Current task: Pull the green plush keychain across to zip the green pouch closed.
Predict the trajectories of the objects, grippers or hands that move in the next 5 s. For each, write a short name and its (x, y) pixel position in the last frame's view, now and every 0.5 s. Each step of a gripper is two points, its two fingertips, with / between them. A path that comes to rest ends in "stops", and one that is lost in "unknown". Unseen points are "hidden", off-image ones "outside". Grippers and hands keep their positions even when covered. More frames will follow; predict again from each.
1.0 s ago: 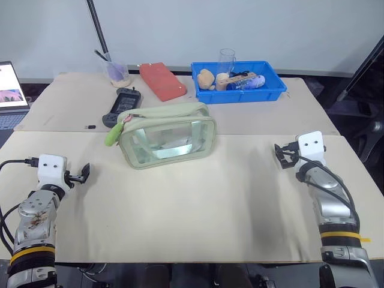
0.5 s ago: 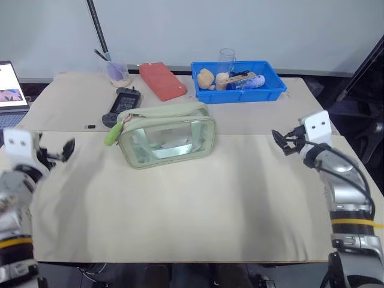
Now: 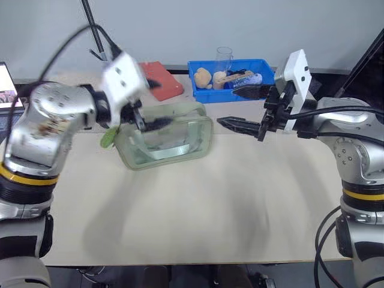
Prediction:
green zippered pouch: (166, 136) (166, 136) (165, 139) (163, 142) (162, 142) stops
green plush keychain: (113, 134) (113, 134) (106, 133) hidden hidden hidden hidden (101, 134) (133, 118) (139, 121) (139, 121)
left gripper: (173, 119)/(161, 85) (160, 128)/(152, 118) (155, 134)/(153, 128) (155, 143)/(153, 131) (160, 154)/(157, 127) (157, 159)/(151, 128) (132, 150)/(127, 132) (106, 140)/(103, 137) (136, 124)/(133, 121) (131, 137)/(115, 107) (127, 148)/(112, 130)
right gripper: (217, 120)/(232, 91) (214, 136)/(229, 106) (216, 138)/(230, 109) (211, 142)/(222, 117) (203, 145)/(210, 128) (199, 144)/(204, 136) stops

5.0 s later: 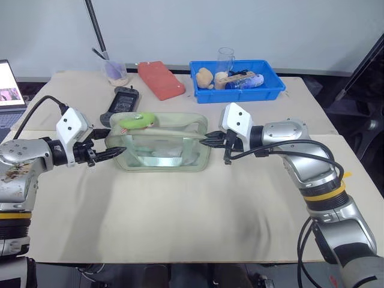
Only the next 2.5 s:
green zippered pouch: (160, 143) (160, 142) (161, 140) (161, 140) (166, 138) (169, 140)
green plush keychain: (139, 121) (137, 118) (138, 117) (138, 117) (176, 88) (243, 126)
left gripper: (127, 148)/(112, 130) (122, 142)/(119, 140) (125, 141)/(122, 139) (127, 142)/(124, 140) (129, 140)/(126, 139) (130, 140)/(127, 139)
right gripper: (199, 142)/(205, 135) (199, 148)/(203, 133) (133, 127)/(142, 92) (125, 125)/(128, 116) (163, 91)/(169, 83) (233, 123)/(235, 119)

